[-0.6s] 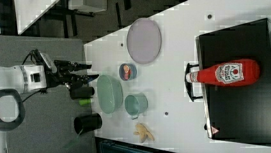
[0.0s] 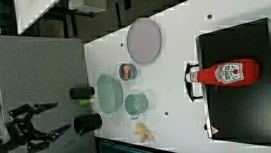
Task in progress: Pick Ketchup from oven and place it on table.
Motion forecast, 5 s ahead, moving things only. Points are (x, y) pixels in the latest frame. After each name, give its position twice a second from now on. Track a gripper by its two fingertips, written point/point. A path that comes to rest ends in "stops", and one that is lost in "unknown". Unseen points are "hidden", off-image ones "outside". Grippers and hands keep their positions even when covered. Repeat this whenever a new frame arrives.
red plush ketchup bottle: (229, 73) (229, 73) (229, 73) (229, 73) (229, 73) (227, 74) (225, 76) (213, 77) (192, 76) (130, 71) (99, 71)
black robot gripper: (58, 104)/(71, 126) (115, 89)/(126, 114) (162, 77)/(170, 105) (192, 71)/(197, 101) (222, 65)/(223, 97) (227, 66)/(228, 92) (227, 69)/(227, 87) (215, 68)/(217, 87) (195, 66)/(198, 87) (133, 63)/(141, 78) (101, 66)/(112, 77)

